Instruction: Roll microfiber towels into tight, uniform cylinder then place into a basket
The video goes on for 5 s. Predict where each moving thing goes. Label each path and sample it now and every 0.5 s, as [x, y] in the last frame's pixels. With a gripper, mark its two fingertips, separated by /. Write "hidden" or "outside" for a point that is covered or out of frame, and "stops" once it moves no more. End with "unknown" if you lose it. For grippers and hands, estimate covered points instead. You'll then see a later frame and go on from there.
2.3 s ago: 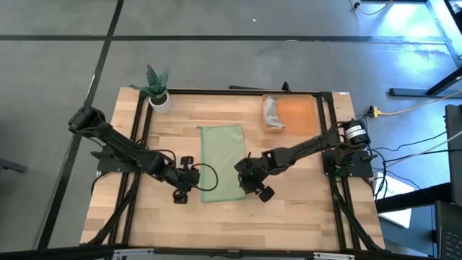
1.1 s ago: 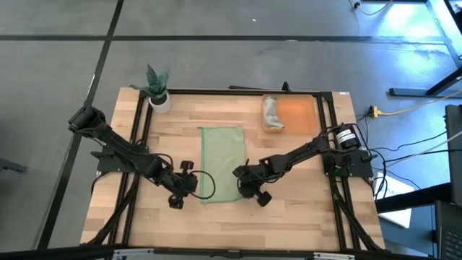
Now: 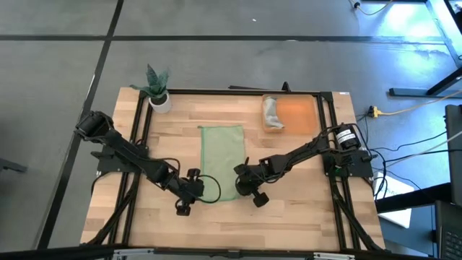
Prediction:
green microfiber towel: [223, 164] [223, 163] [222, 162] [222, 162] [221, 160] [221, 160] [220, 160] [219, 160] [218, 157] [217, 154] [217, 153]
robot's left gripper: [203, 197]/[202, 200] [203, 195]/[202, 199] [203, 197]/[202, 202] [204, 195]/[203, 200] [204, 192]/[203, 196] [204, 194]/[203, 199] [203, 194]/[203, 199] [201, 199]/[201, 199] [201, 190]/[201, 190] [199, 177]/[199, 177] [200, 171]/[200, 171]
robot's right gripper: [240, 193]/[240, 193] [240, 193]/[240, 192] [239, 192]/[239, 192] [238, 191]/[238, 190] [238, 189]/[238, 189] [238, 189]/[238, 189] [238, 189]/[238, 189] [238, 187]/[238, 187] [239, 185]/[239, 185] [235, 171]/[235, 171] [236, 169]/[236, 168]

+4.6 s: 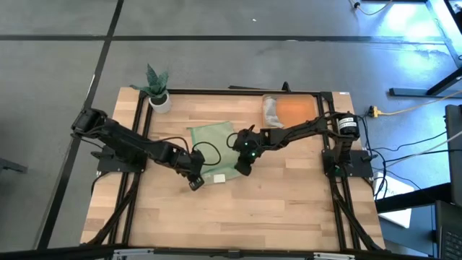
robot's left gripper: [200, 176]/[200, 176] [200, 171]/[200, 171] [200, 170]/[200, 170] [200, 170]/[200, 170] [200, 170]/[200, 170] [200, 168]/[201, 170] [200, 164]/[202, 167] [204, 180]/[204, 184] stops

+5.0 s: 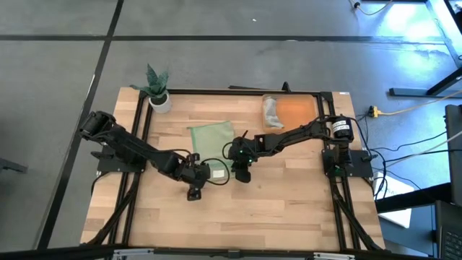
robot's right gripper: [232, 171]/[232, 167] [232, 171]/[232, 167] [231, 170]/[232, 167] [231, 170]/[232, 167] [230, 168]/[230, 164] [238, 168]/[237, 164] [241, 175]/[238, 172] [239, 181]/[234, 175] [236, 173]/[232, 167] stops

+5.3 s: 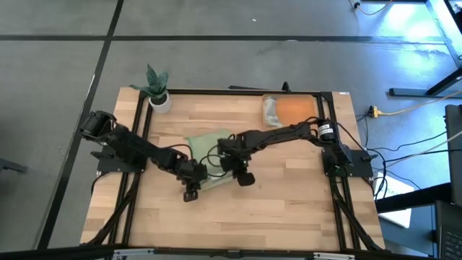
green microfiber towel: [214, 159] [217, 156] [215, 145] [218, 156] [219, 155] stops
robot's left gripper: [198, 189]/[198, 189] [198, 182]/[198, 182] [198, 165]/[198, 165] [196, 176]/[196, 176] [198, 171]/[198, 171] [199, 163]/[199, 163] [198, 163]/[198, 163] [198, 161]/[198, 161] [198, 162]/[198, 162] [197, 160]/[198, 163] [195, 157]/[196, 161]
robot's right gripper: [235, 177]/[235, 177] [235, 172]/[235, 172] [234, 162]/[234, 162] [236, 173]/[236, 173] [235, 162]/[235, 162] [234, 157]/[234, 157] [231, 159]/[233, 155] [227, 163]/[228, 158] [229, 167]/[230, 162] stops

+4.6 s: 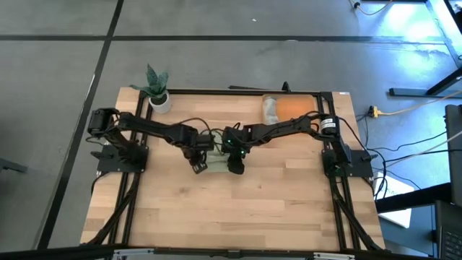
robot's right gripper: [229, 168]/[230, 163] [229, 168]/[230, 163] [229, 168]/[229, 163] [228, 167]/[229, 163] [230, 170]/[229, 165] [233, 174]/[231, 168] [233, 176]/[230, 168] [232, 172]/[229, 164] [231, 174]/[229, 166] [230, 171]/[230, 170] [231, 174]/[231, 174]

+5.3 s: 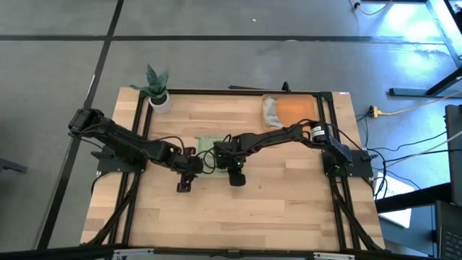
green microfiber towel: [217, 156] [218, 160] [221, 156] [227, 153] [232, 156] stops
robot's left gripper: [198, 174]/[197, 177] [198, 173]/[198, 176] [200, 180]/[199, 183] [205, 166]/[205, 169] [207, 158]/[207, 161] [206, 165]/[206, 168] [207, 162]/[207, 165] [210, 162]/[210, 165] [210, 164]/[210, 167] stops
robot's right gripper: [231, 174]/[231, 174] [233, 177]/[233, 177] [232, 172]/[232, 172] [231, 164]/[231, 164] [233, 164]/[233, 163] [234, 168]/[235, 168] stops

